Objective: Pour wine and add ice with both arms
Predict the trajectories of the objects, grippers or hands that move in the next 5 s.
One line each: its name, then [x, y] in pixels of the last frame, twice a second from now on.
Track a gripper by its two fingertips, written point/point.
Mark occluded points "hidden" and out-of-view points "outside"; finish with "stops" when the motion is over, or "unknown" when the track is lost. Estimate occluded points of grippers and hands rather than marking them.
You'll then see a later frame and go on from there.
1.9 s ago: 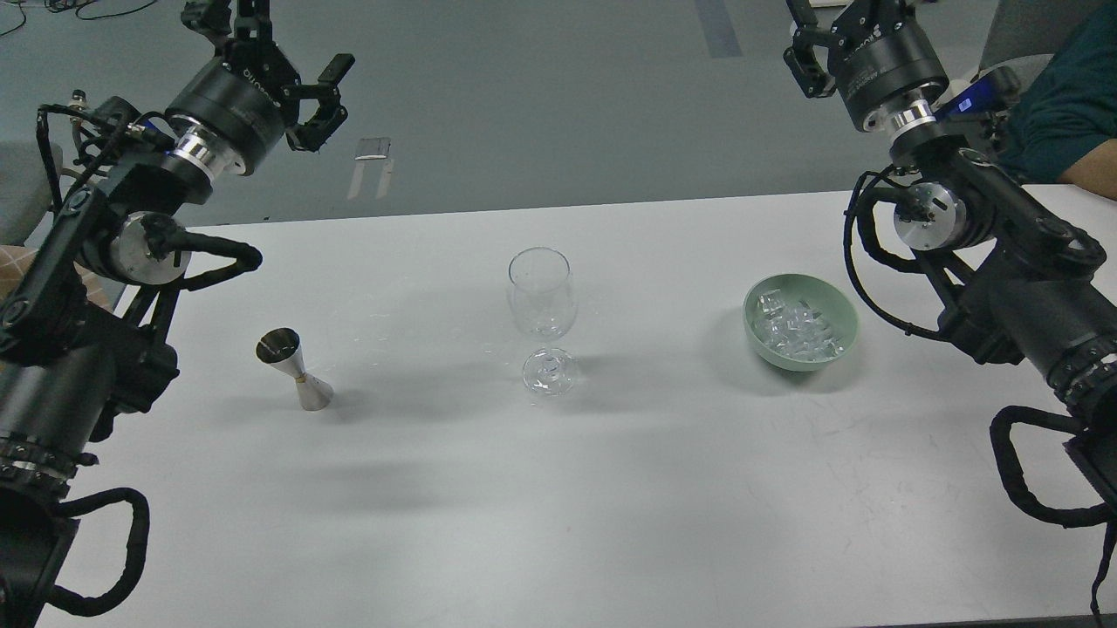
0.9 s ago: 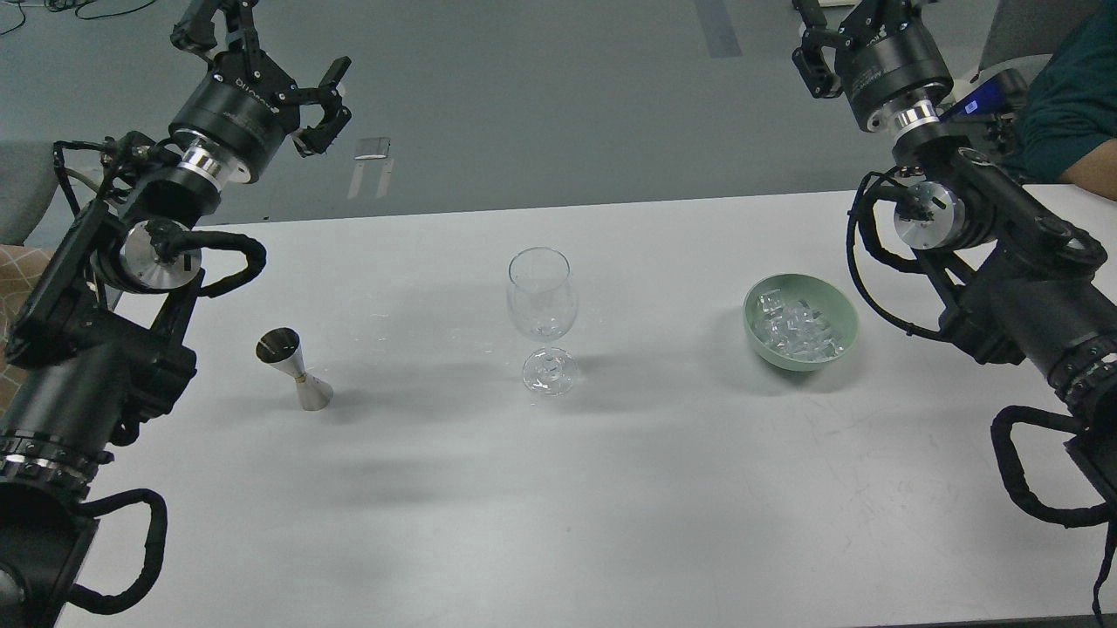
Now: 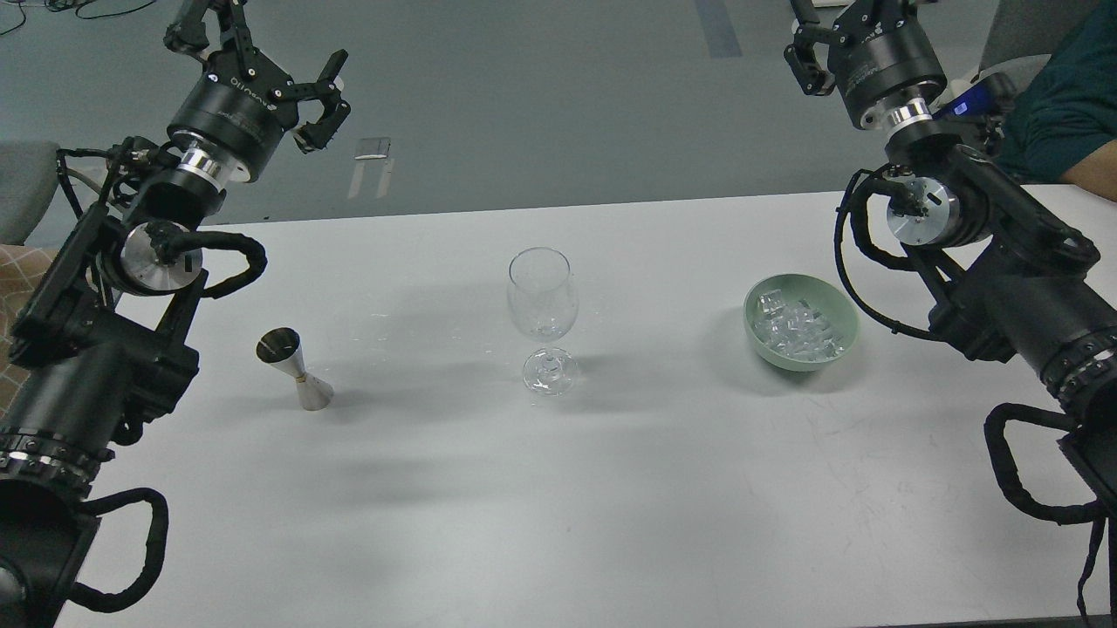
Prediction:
robot's left gripper: outside/[337, 49] outside/[343, 47] outside/[353, 34] outside/[336, 23] outside/[239, 38] [7, 94]/[122, 159] [113, 344]/[207, 379] [213, 399]/[295, 425] [255, 390]/[330, 408] [258, 375]/[330, 390] [259, 362]/[329, 373]
robot's right gripper: outside outside outside outside outside outside outside outside outside/[823, 6] stops

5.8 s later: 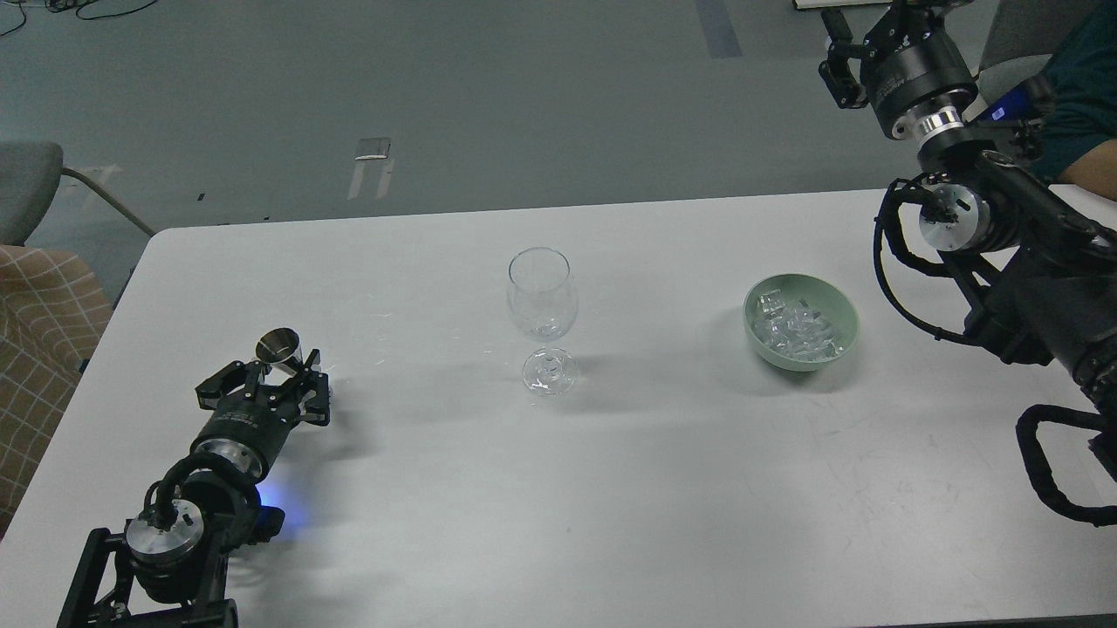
steel jigger: [293, 370] [287, 362] [289, 331] [320, 268] [384, 223] [436, 223] [476, 236] [484, 240] [471, 239] [463, 231] [458, 224]
robot's left gripper: [280, 348]/[310, 352] [296, 344]/[296, 344] [292, 334]/[292, 334] [334, 254]/[334, 254] [400, 207]/[400, 207] [451, 216]/[451, 216] [490, 231]/[490, 231] [495, 228]/[495, 228] [473, 231]/[473, 231] [474, 215]/[474, 215] [466, 209]/[466, 209]
robot's right gripper: outside/[830, 13] outside/[831, 16] outside/[832, 17] outside/[831, 18] outside/[829, 23] outside/[818, 34] stops

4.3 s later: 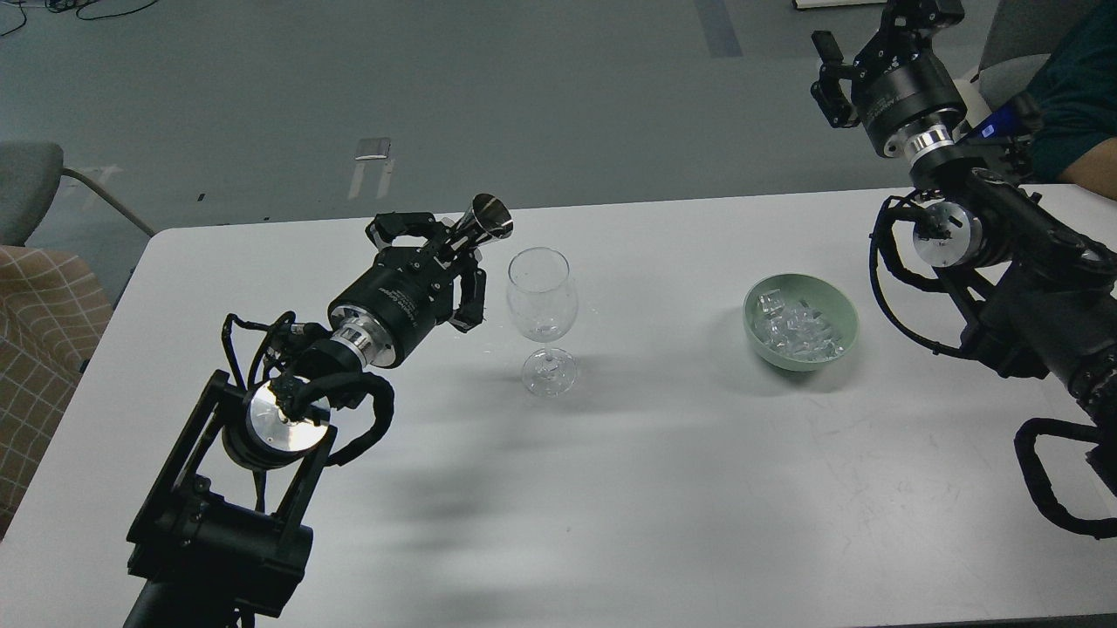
steel jigger: [466, 235] [457, 225] [459, 222] [464, 223] [487, 232] [481, 225] [475, 219] [480, 218] [471, 211] [455, 202] [379, 215]
robot's left gripper: [474, 223]/[474, 223] [466, 212]/[466, 212] [468, 206]/[468, 206] [471, 208]/[471, 208] [492, 216]/[492, 216] [480, 208]/[480, 208] [472, 197]/[472, 197] [477, 195]/[477, 195] [464, 185]/[464, 185] [453, 173]/[453, 173] [356, 172]/[356, 172]

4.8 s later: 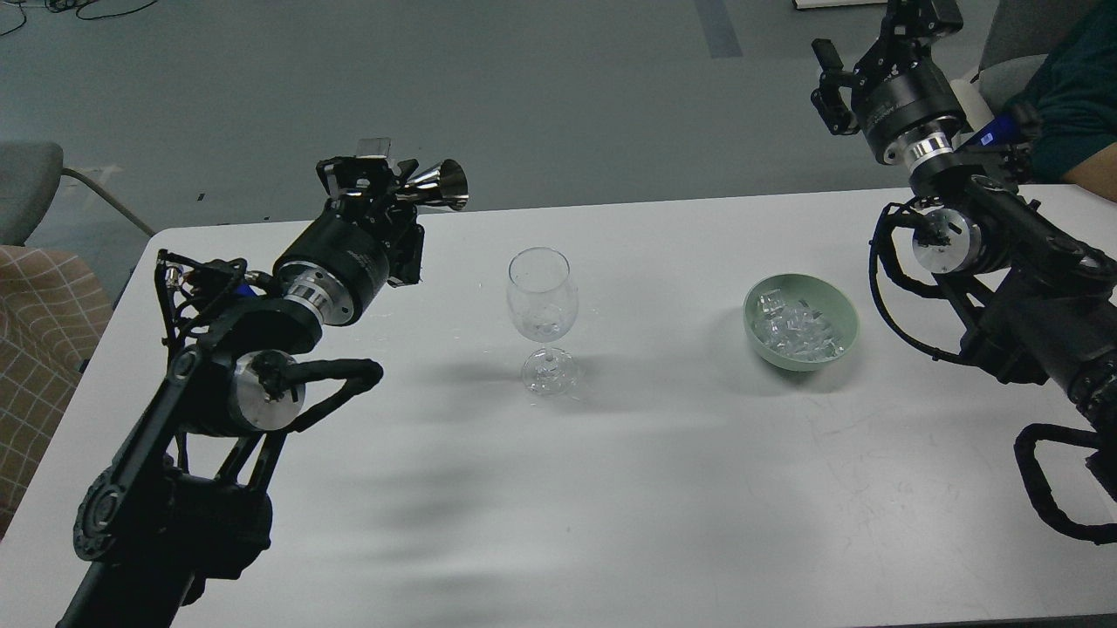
steel jigger: [417, 190] [294, 268] [309, 348] [311, 368] stops
robot's left gripper: [402, 167]/[402, 167] [306, 268]/[306, 269] [310, 333]/[326, 339] [291, 333]/[335, 349] [275, 339]/[344, 366] [238, 366]/[309, 398] [108, 387]/[189, 424] outside/[59, 156] outside/[174, 30] outside outside
robot's right gripper: outside/[820, 44] outside/[820, 45] outside/[822, 49] outside/[819, 52] outside/[822, 54] outside/[825, 52] [902, 3]/[858, 79] [872, 125]/[896, 156] [837, 258]/[884, 244] [806, 314]/[852, 298] [800, 311]/[826, 303]

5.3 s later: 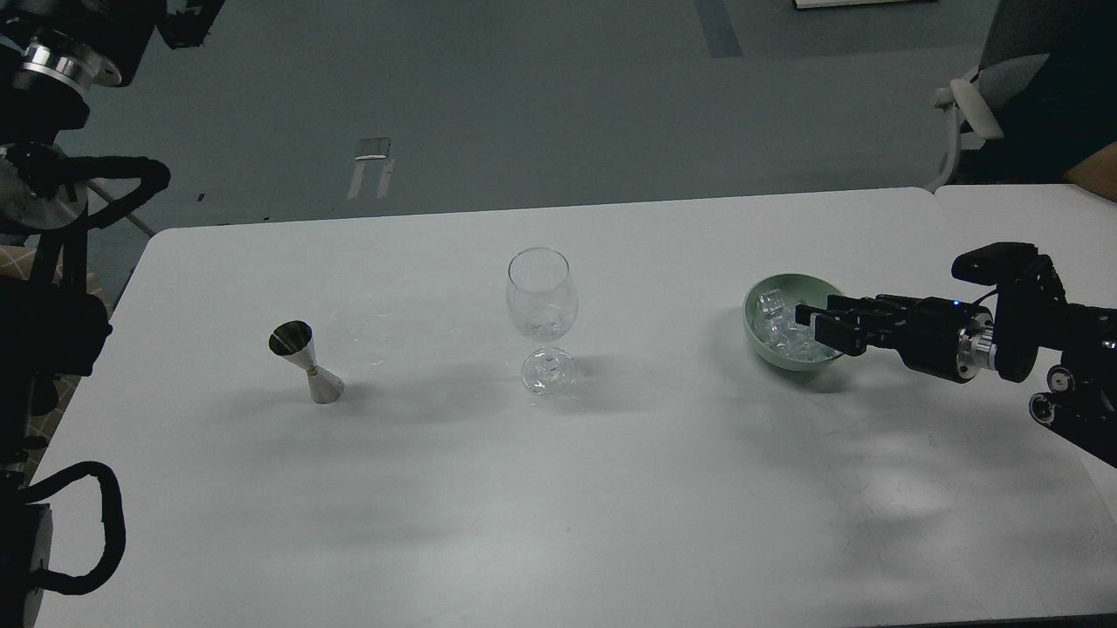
clear ice cube: [780, 326] [780, 326] [780, 326] [785, 322] [810, 271] [751, 160] [561, 121] [546, 189] [530, 252] [519, 268] [521, 278]
robot's right gripper: [798, 320]/[827, 311] [771, 318]/[801, 308] [775, 328]/[799, 318] [787, 320]/[787, 320] [814, 270]/[814, 270] [748, 139]/[748, 139] [556, 111]/[556, 111] [570, 200]/[570, 200] [525, 243]/[525, 243] [518, 255]/[518, 255] [521, 267]/[521, 267]

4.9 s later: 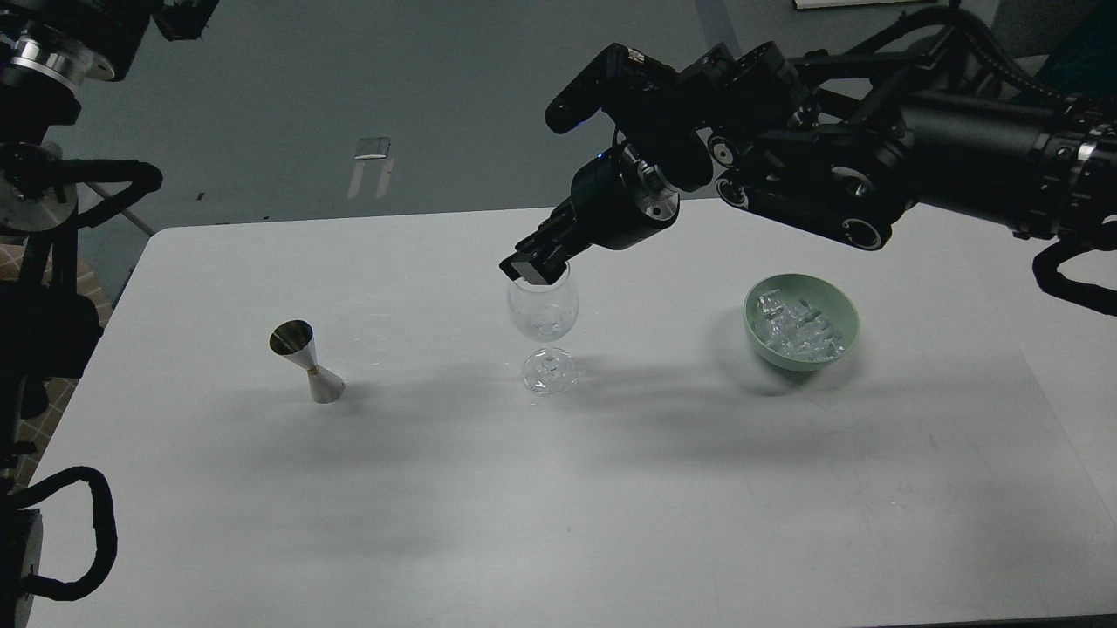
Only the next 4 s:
clear ice cube: [520, 279] [524, 274] [526, 275] [542, 308] [542, 314] stops
robot's left gripper: outside outside outside outside outside outside outside outside outside/[377, 35]
robot's right gripper: [521, 267]/[521, 267] [524, 262]/[524, 262] [521, 268]/[532, 255] [519, 272]/[536, 253] [498, 251]/[545, 204] outside outside outside outside

